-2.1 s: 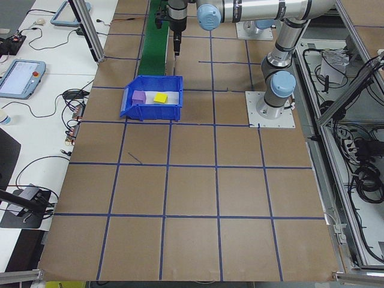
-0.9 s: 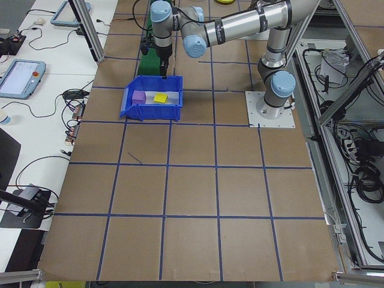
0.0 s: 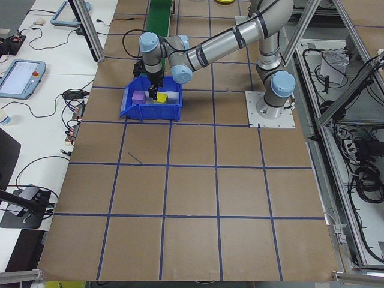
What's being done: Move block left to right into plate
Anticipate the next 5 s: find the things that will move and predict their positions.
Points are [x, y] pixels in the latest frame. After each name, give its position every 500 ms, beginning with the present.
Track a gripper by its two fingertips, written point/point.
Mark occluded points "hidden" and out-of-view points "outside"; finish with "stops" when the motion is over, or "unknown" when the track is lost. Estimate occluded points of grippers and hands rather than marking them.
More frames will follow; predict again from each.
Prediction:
yellow block: [160, 98] [160, 98] [160, 98] [160, 97] [156, 90] [165, 70] [168, 57] [157, 61] [152, 61] stops
robot gripper: [154, 100]/[154, 95] [153, 102]/[155, 96] [153, 104]/[155, 97] [153, 102]/[155, 97] [150, 93]/[153, 88] [160, 73]/[162, 69] [163, 60]/[165, 56] [153, 64]/[155, 59] [147, 66]/[149, 61] [144, 68]/[146, 63] [141, 70]/[143, 64]

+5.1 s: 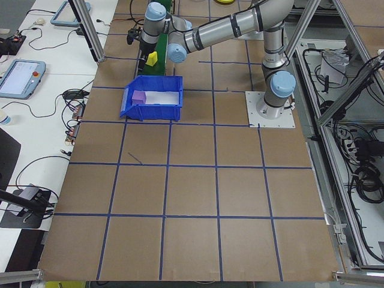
yellow block: [151, 58] [151, 54] [152, 49] [152, 45] [153, 41] [153, 38] [153, 35] [154, 32] hidden hidden hidden
purple block: [139, 98] [139, 98] [139, 98] [139, 98] [139, 98] [139, 98] [139, 98] [139, 98] [139, 84] [139, 70] [141, 62]
robot gripper: [140, 71]/[142, 65] [139, 80]/[141, 74] [139, 89]/[141, 83] [138, 98]/[140, 92] [136, 100]/[139, 94] [135, 102]/[137, 95] [134, 102]/[137, 96] [134, 102]/[137, 97] [135, 86]/[137, 82] [136, 70]/[138, 66] [139, 62]/[141, 58]

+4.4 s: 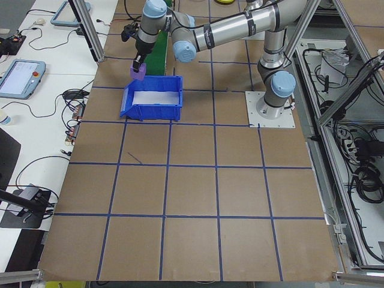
purple block: [138, 71] [141, 63] [143, 58] [144, 59] [144, 59] [145, 59] [146, 59] [146, 54] [147, 51] [147, 47] [148, 44]
robot gripper: [135, 72]/[137, 68] [138, 64]/[140, 60] [141, 59]/[143, 54] [142, 60]/[144, 55] [147, 57]/[149, 53] [152, 55]/[153, 50] [156, 52]/[158, 47] [167, 52]/[168, 47] stops

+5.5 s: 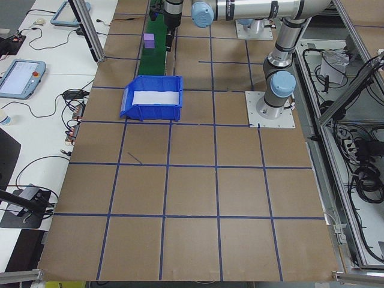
purple block: [149, 41] [150, 38] [150, 34] [151, 31] [151, 28] [152, 25] [152, 22] [153, 19] [154, 17] [154, 14] [154, 12]

